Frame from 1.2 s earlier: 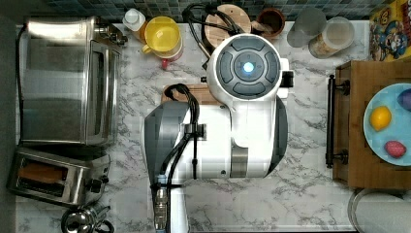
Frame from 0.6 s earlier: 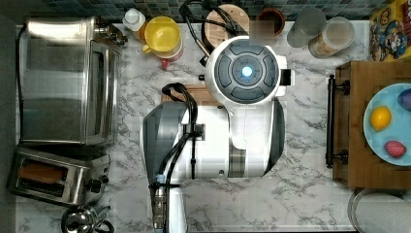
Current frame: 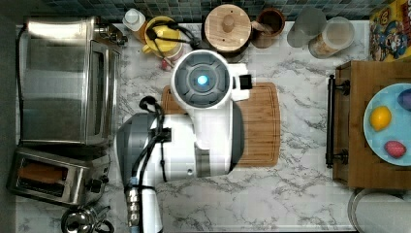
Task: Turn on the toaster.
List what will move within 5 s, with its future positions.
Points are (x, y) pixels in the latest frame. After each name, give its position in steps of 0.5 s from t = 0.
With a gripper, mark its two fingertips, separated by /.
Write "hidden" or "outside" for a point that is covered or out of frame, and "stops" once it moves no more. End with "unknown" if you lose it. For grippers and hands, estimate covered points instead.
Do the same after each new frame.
gripper: (200, 95)/(194, 91) (158, 129)/(152, 126) (129, 152)/(123, 151) (110, 170)/(104, 169) (110, 183)/(104, 183) (93, 188)/(87, 188) (93, 193)/(87, 193) (92, 186)/(87, 185) (96, 185)/(90, 183) stops

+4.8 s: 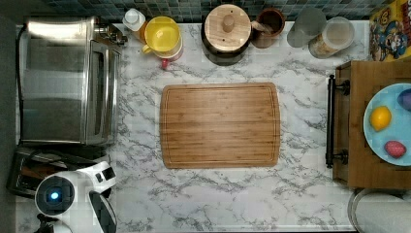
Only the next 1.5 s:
gripper: (97, 186)/(91, 185) (102, 184)/(97, 183) (104, 184)/(99, 184) (108, 189)/(103, 189)

